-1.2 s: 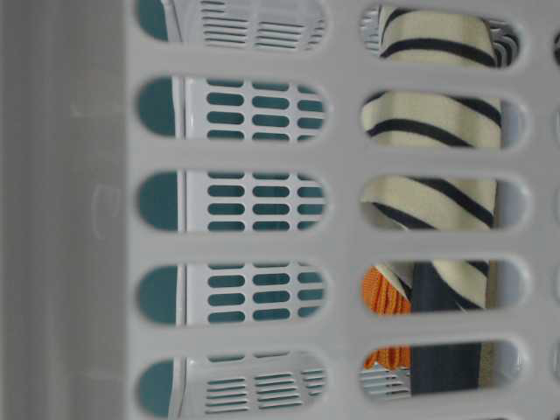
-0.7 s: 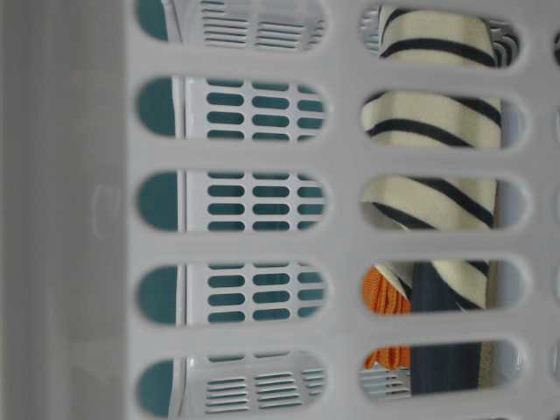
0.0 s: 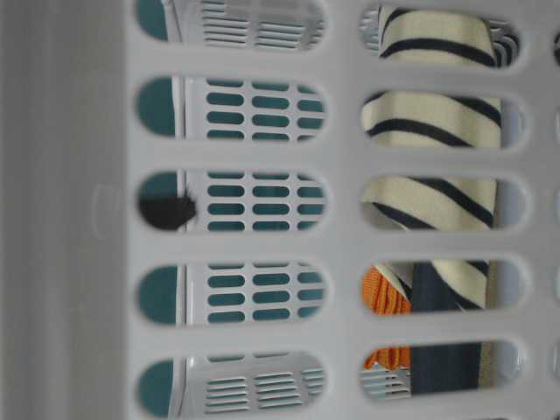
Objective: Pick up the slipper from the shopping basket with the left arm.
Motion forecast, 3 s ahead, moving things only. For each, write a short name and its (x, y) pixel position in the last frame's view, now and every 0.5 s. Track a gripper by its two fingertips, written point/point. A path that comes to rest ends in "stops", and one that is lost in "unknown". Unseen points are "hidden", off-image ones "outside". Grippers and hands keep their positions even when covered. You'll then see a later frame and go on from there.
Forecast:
cream and navy striped slipper: (443, 188) (443, 188) (447, 188) (388, 184) (220, 199) (100, 236) (103, 240)
black two-finger gripper: (191, 159)/(196, 207) (296, 148)/(289, 186) (432, 140)/(404, 166) (362, 146)/(351, 174) (249, 143)/(246, 182) outside outside

